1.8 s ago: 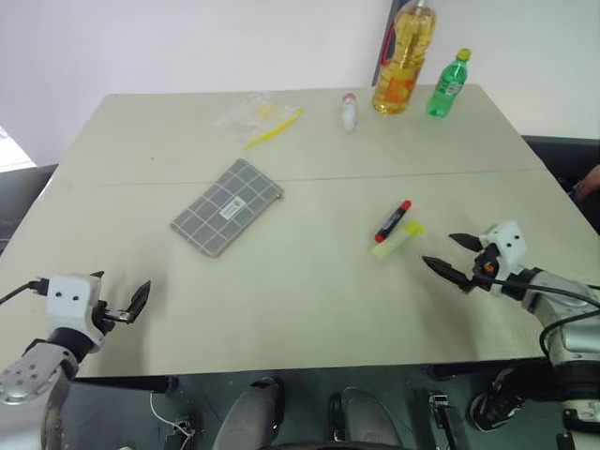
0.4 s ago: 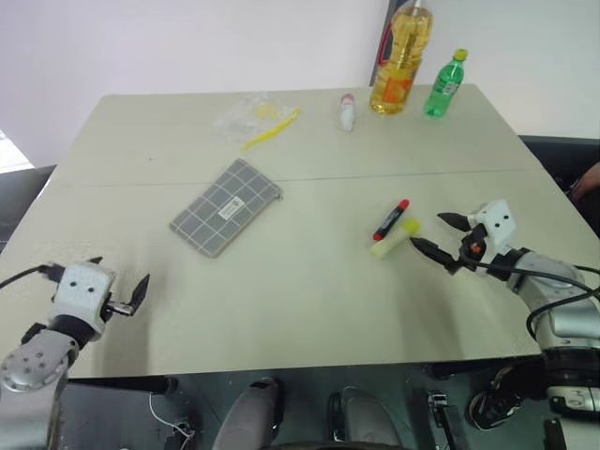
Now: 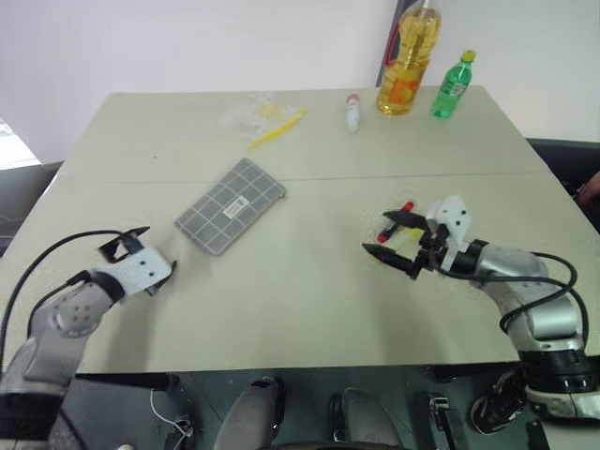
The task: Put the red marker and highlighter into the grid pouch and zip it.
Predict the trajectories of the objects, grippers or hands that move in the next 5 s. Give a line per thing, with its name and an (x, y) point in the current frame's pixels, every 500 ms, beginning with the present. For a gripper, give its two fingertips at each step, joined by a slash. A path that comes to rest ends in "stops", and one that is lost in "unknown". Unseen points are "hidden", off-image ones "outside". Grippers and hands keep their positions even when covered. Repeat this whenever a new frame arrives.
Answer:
grey grid pouch: (230, 206) (233, 205) (244, 202) (252, 194) (274, 191) (294, 204) (301, 215) (306, 217) (302, 205) (289, 184) (276, 164)
left gripper: (150, 227)/(176, 261) (194, 208)/(208, 246) (213, 207)/(225, 239) (225, 207)/(229, 221) (240, 210)/(242, 215) (254, 221)/(257, 226) (260, 231)/(262, 235) (265, 233)/(266, 237) (263, 224)/(265, 228) (256, 209)/(259, 213) (250, 195)/(253, 198)
right gripper: (382, 214)/(362, 245) (342, 228)/(324, 262) (340, 232)/(322, 266) (335, 232)/(316, 266) (344, 210)/(321, 239) (359, 189)/(331, 210) (359, 187)/(345, 196) (345, 201)/(341, 204) (339, 203)/(334, 210) (341, 194)/(333, 208) (343, 185)/(332, 206)

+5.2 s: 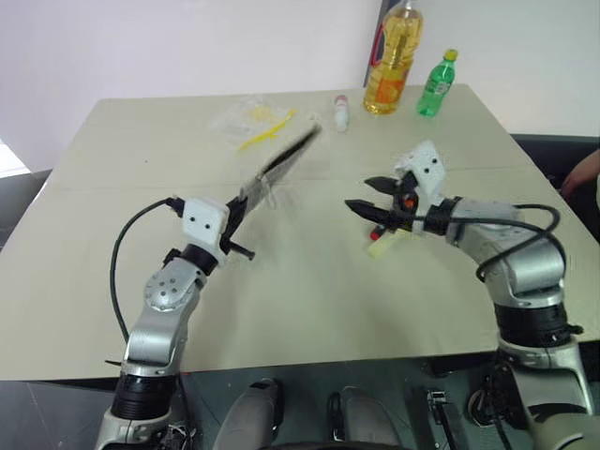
grey grid pouch: (277, 172) (282, 185) (290, 192) (292, 192) (294, 191) (299, 193) (300, 196) (301, 199) (311, 202) (330, 227) (317, 202)
red and black marker: (387, 219) (387, 219) (391, 221) (385, 218) (386, 218) (373, 213) (367, 204) (359, 193) (351, 199) (345, 232) hidden
left gripper: (244, 195)/(247, 199) (251, 210)/(255, 213) (258, 220)/(262, 223) (260, 220)/(263, 223) (262, 219)/(265, 222) (262, 217)/(266, 220) (262, 217)/(266, 221) (262, 218)/(265, 222) (266, 221)/(268, 226) (285, 247)/(287, 252) (268, 217)/(272, 221)
right gripper: (364, 181)/(344, 202) (380, 200)/(362, 215) (393, 217)/(382, 220) (390, 214)/(381, 214) (393, 215)/(383, 212) (379, 212)/(369, 215) (376, 203)/(369, 208) (372, 192)/(368, 199) (367, 194)/(366, 202) (344, 224)/(342, 233) (389, 175)/(373, 205)

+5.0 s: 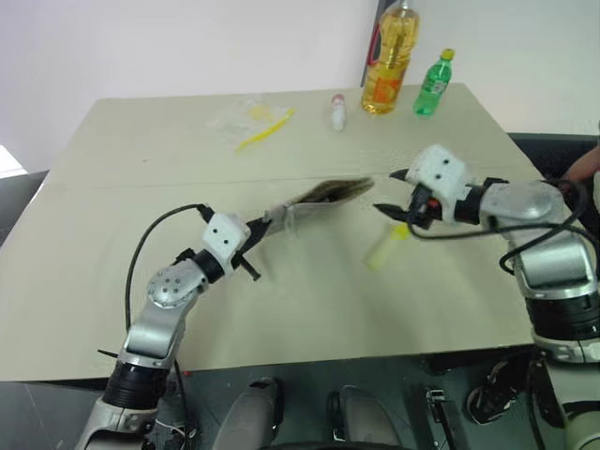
grey grid pouch: (317, 202) (317, 197) (319, 196) (320, 197) (324, 204) (327, 208) (332, 214) (336, 220) (338, 217) (353, 182) (364, 179)
yellow highlighter: (388, 247) (389, 247) (394, 242) (402, 222) (389, 204) (382, 186) (369, 200) (356, 214) (345, 224) hidden hidden
left gripper: (268, 217)/(272, 221) (272, 212)/(275, 215) (275, 212)/(278, 216) (275, 212)/(279, 216) (279, 214)/(282, 218) (282, 215)/(285, 219) (288, 224)/(290, 229) (294, 234)/(296, 239) (292, 234)/(294, 240) (307, 198)/(309, 202) (316, 196)/(319, 200)
right gripper: (389, 175)/(373, 205) (410, 233)/(383, 240) (400, 237)/(388, 236) (401, 212)/(388, 218) (383, 193)/(379, 205) (371, 174)/(374, 190) (360, 185)/(364, 210) (348, 195)/(353, 230) (343, 199)/(349, 240) (352, 197)/(333, 231) (335, 211)/(331, 216)

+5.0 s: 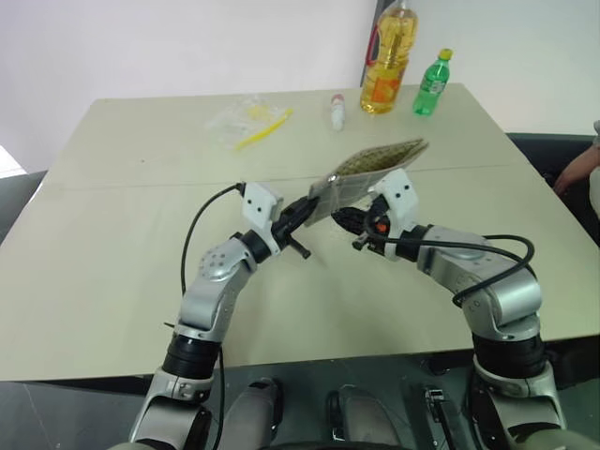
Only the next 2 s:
grey grid pouch: (364, 179) (348, 197) (328, 213) (322, 226) (315, 237)
left gripper: (316, 196)/(319, 200) (300, 208)/(302, 213) (271, 219)/(278, 227) (231, 234)/(251, 246) (185, 243)/(214, 253)
right gripper: (335, 211)/(331, 216) (371, 198)/(368, 202) (418, 193)/(409, 203) (418, 199)/(396, 220) (424, 198)/(399, 220)

